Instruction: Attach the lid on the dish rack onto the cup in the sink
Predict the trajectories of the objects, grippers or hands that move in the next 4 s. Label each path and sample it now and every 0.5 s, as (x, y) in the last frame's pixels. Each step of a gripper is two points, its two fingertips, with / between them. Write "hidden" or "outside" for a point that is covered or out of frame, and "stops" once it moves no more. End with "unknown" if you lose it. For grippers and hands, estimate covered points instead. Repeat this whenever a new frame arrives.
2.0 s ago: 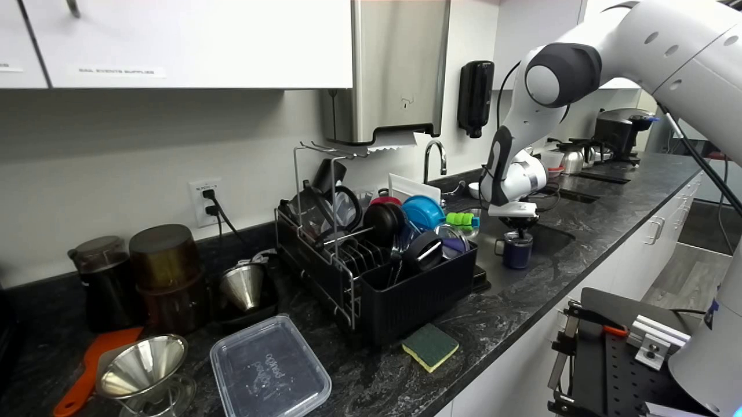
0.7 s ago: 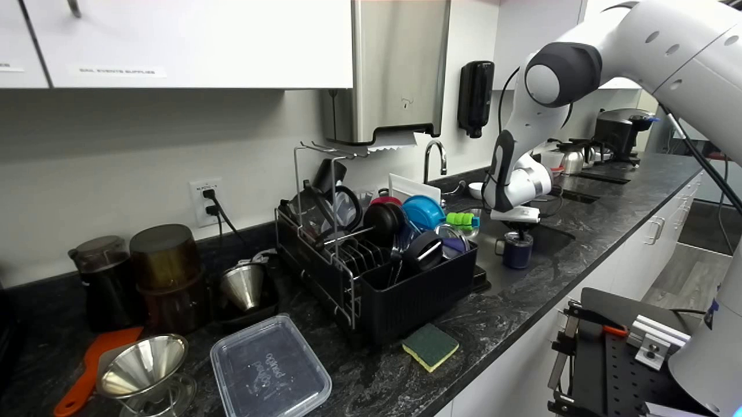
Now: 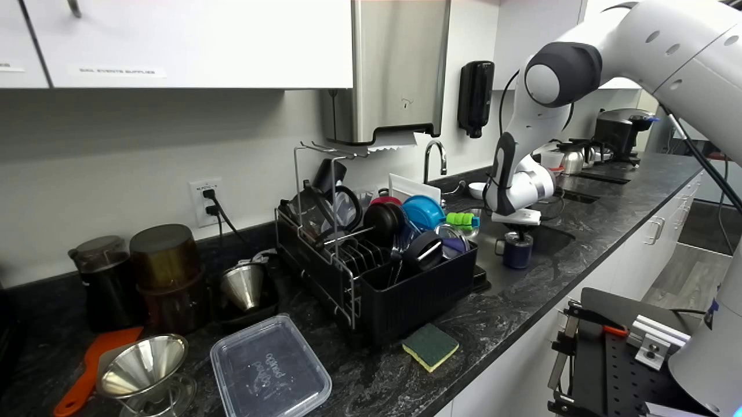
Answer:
gripper: (523, 238)/(522, 238) (526, 238)/(525, 238) (527, 235)/(526, 235) (522, 224)/(522, 224) (523, 217)/(523, 217) (530, 213)/(530, 213) (535, 209)/(534, 209) (543, 203)/(543, 203) (543, 203)/(543, 203)

